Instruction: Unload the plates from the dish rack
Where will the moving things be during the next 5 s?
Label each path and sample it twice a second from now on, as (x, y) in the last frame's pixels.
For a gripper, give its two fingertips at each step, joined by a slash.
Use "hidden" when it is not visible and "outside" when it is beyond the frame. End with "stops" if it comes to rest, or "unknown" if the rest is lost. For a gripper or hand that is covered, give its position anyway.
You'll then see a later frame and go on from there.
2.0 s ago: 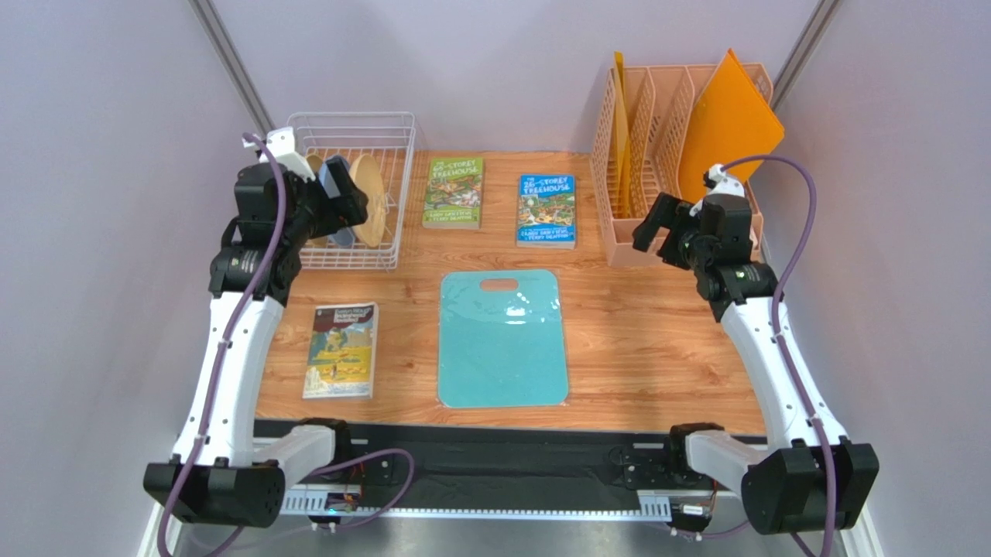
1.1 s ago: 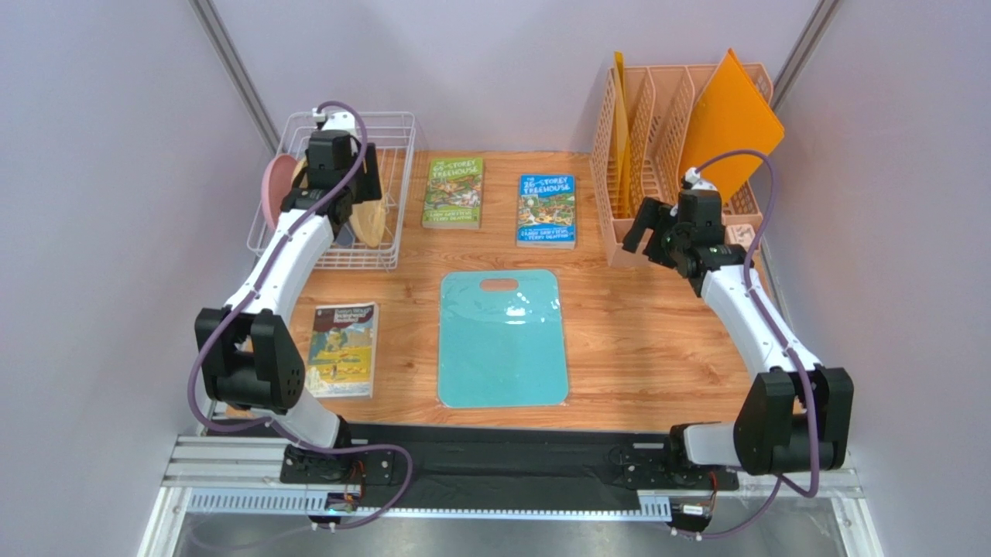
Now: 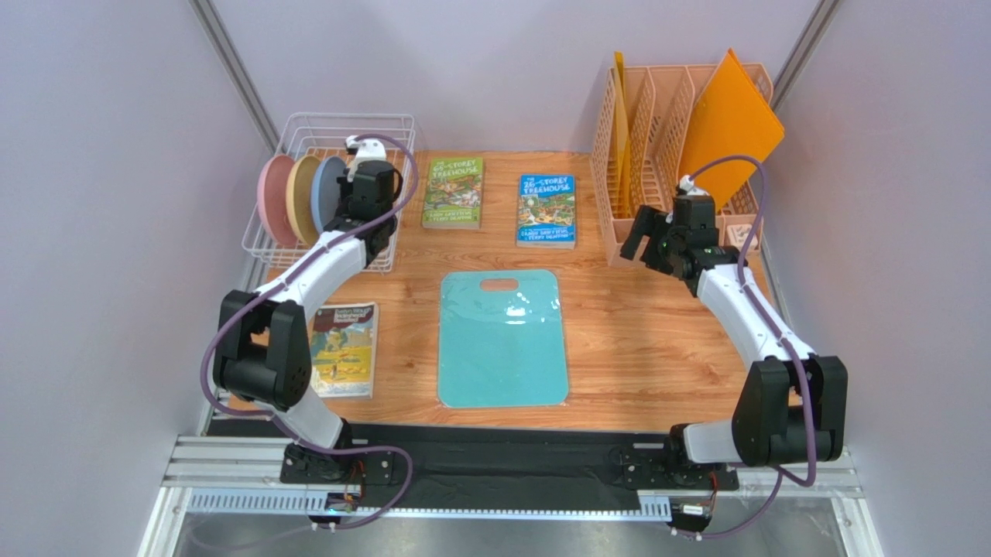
yellow plate: hidden (359, 200) (359, 198) (352, 193) (363, 177) (465, 205) (510, 257) (514, 259) (529, 267) (586, 296) (624, 317)
robot's left gripper: (345, 201)/(345, 201) (345, 204)/(345, 204) (347, 202)/(347, 202) (338, 196)/(338, 196) (333, 169)/(333, 169) (422, 213)/(422, 213) (459, 244)/(459, 244) (467, 248)/(467, 248) (461, 248)/(477, 249) (415, 229)/(460, 232) (364, 216)/(410, 210)
robot's right gripper: (624, 249)/(662, 262) (625, 249)/(663, 263) (626, 249)/(665, 263) (627, 248)/(665, 262) (620, 247)/(658, 260) (587, 248)/(619, 258) (560, 263)/(590, 268) (557, 269)/(579, 272) (566, 267)/(566, 267) (633, 306)/(633, 306) (669, 339)/(669, 339)

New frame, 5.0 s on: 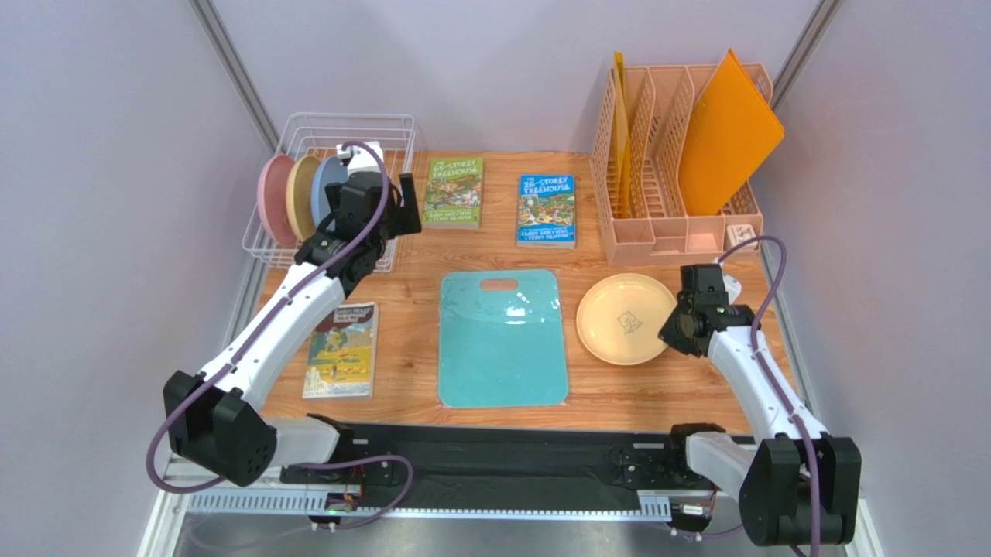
blue plate: (334, 201) (334, 201) (334, 201) (334, 201) (334, 201) hidden (338, 176) (404, 184) (503, 254) (530, 268) (531, 269)
robot's left gripper: (362, 215)/(408, 209) (346, 214)/(391, 205) (320, 210)/(360, 200) (308, 189)/(337, 184) (314, 194)/(315, 194) (318, 195)/(318, 195) (310, 183)/(310, 183) (373, 184)/(373, 184) (465, 252)/(465, 252) (491, 261)/(491, 261) (492, 263)/(492, 263)
robot's right gripper: (669, 341)/(669, 341) (653, 350)/(676, 368) (674, 313)/(703, 338) (665, 304)/(694, 324) (655, 301)/(683, 320) (652, 305)/(680, 324) (652, 305)/(680, 324) (628, 292)/(655, 306) (593, 276)/(619, 285) (568, 280)/(592, 285) (578, 281)/(581, 281)

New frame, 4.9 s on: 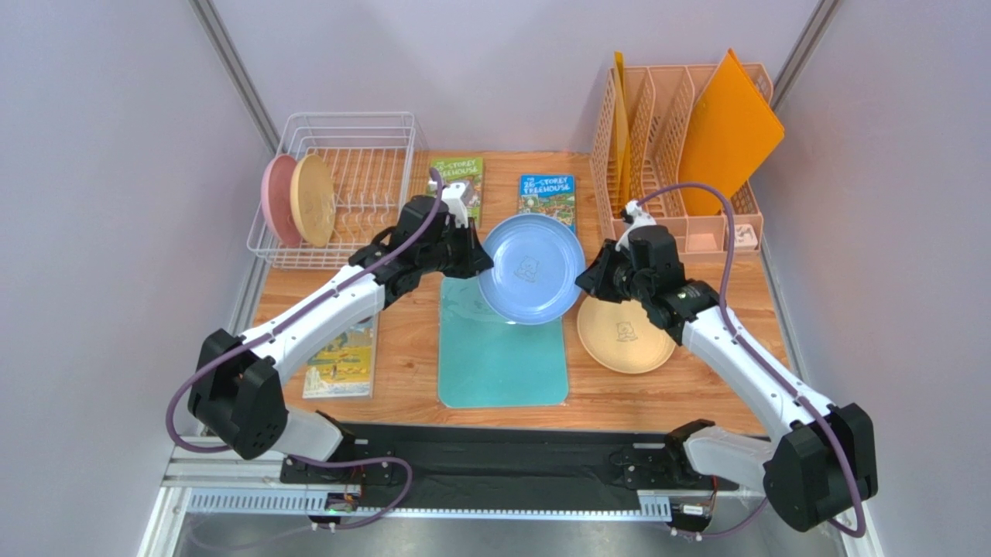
blue plate: (531, 269) (532, 272) (583, 281) (625, 316) (630, 323) stops
robot's left gripper: (492, 263)/(492, 263) (493, 267)/(493, 267) (450, 253)/(490, 257) (373, 210)/(424, 208) (365, 214)/(415, 211) (363, 215)/(413, 212) (306, 214)/(348, 207) (273, 198)/(312, 189) (287, 199)/(306, 196) (292, 204)/(292, 204) (295, 197)/(295, 197)
robot's right gripper: (578, 281)/(580, 281) (577, 280)/(577, 280) (629, 293)/(629, 293) (668, 341)/(668, 341) (669, 346)/(672, 348) (653, 332)/(681, 354) (656, 310)/(686, 331) (638, 307)/(667, 325) (630, 307)/(656, 323) stops

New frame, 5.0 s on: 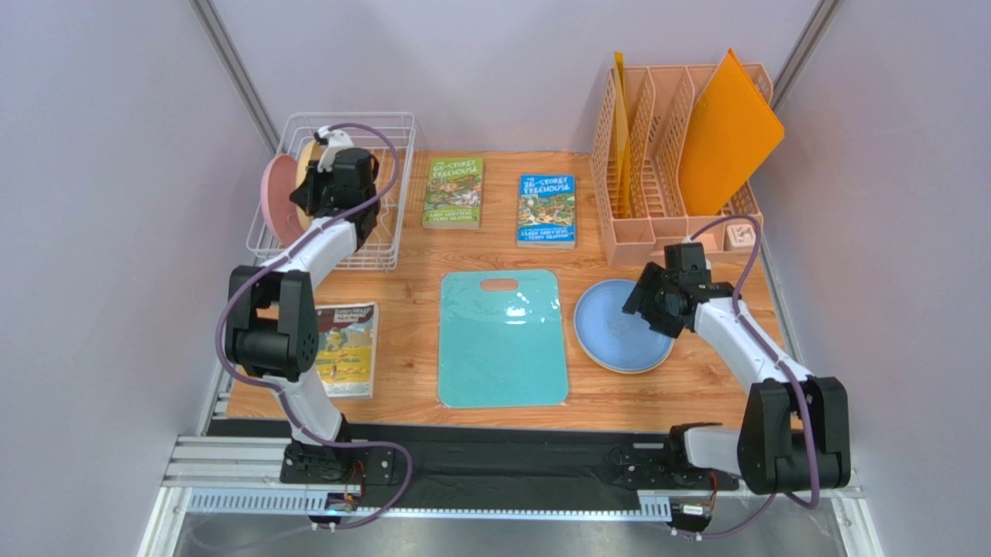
yellow plate: (310, 184) hidden (474, 226) (520, 256) (534, 268) (552, 273) (594, 284) (625, 306) (624, 314) (624, 322) (624, 322)
robot's left gripper: (294, 196)/(294, 196) (301, 184)/(301, 184) (435, 237)/(435, 237) (489, 268)/(489, 268) (493, 271)/(493, 271) (494, 279)/(498, 279) (436, 255)/(468, 260) (388, 230)/(431, 231) (374, 222)/(421, 221) (319, 210)/(366, 200) (266, 200)/(303, 190)
robot's right gripper: (626, 309)/(651, 325) (632, 299)/(661, 314) (607, 278)/(633, 289) (576, 283)/(602, 290) (574, 284)/(584, 287) (580, 287)/(580, 287) (647, 308)/(647, 308) (657, 334)/(661, 337) (641, 332)/(661, 345) (645, 325)/(678, 348) (630, 315)/(662, 334)

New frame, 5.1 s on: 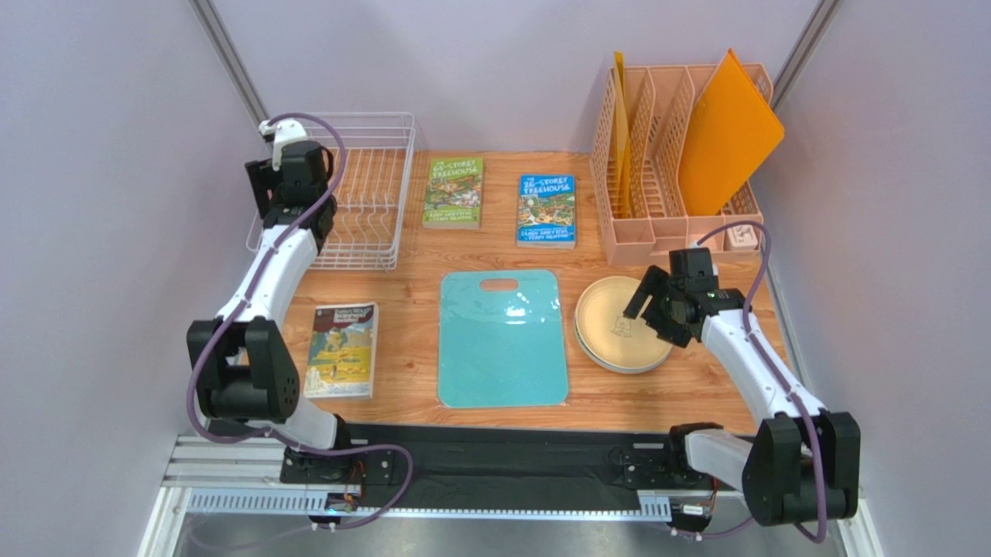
pink plate: hidden hidden hidden (279, 173) (344, 170) (442, 204) (528, 270) (536, 278) (544, 277) (583, 282) (626, 303)
robot's left gripper: (260, 197)/(297, 186) (249, 191)/(282, 182) (268, 201)/(269, 201) (267, 193)/(267, 193) (284, 183)/(284, 183) (432, 239)/(432, 239) (490, 277)/(490, 277) (496, 282)/(496, 282) (494, 283)/(494, 283) (463, 276)/(501, 283) (431, 269)/(473, 276)
robot's right gripper: (627, 314)/(658, 333) (612, 308)/(641, 325) (622, 299)/(652, 316) (630, 298)/(661, 315) (635, 297)/(668, 313) (613, 287)/(642, 300) (568, 295)/(599, 302) (572, 293)/(589, 297) (576, 291)/(576, 291) (635, 304)/(636, 304) (663, 333)/(663, 333)

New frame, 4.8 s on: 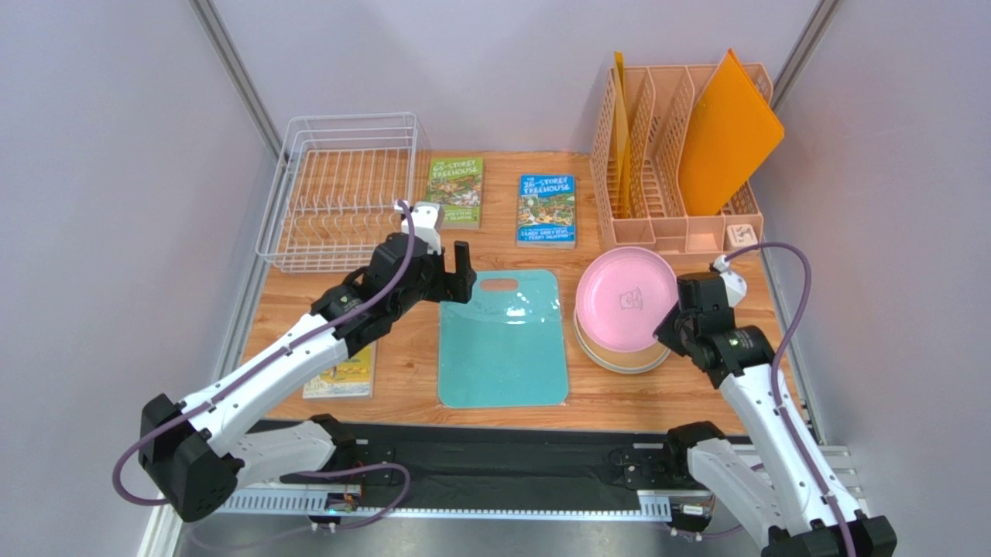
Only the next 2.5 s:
pink plate: (627, 300) (624, 309) (622, 323) stops
robot's left gripper: (433, 269)/(475, 275) (430, 270)/(472, 276) (425, 270)/(468, 276) (412, 265)/(456, 271) (399, 266)/(445, 271) (386, 262)/(432, 267)
robot's right gripper: (662, 331)/(663, 331) (653, 336)/(659, 340) (642, 331)/(671, 351) (657, 292)/(697, 315) (650, 281)/(697, 293) (650, 281)/(697, 291)

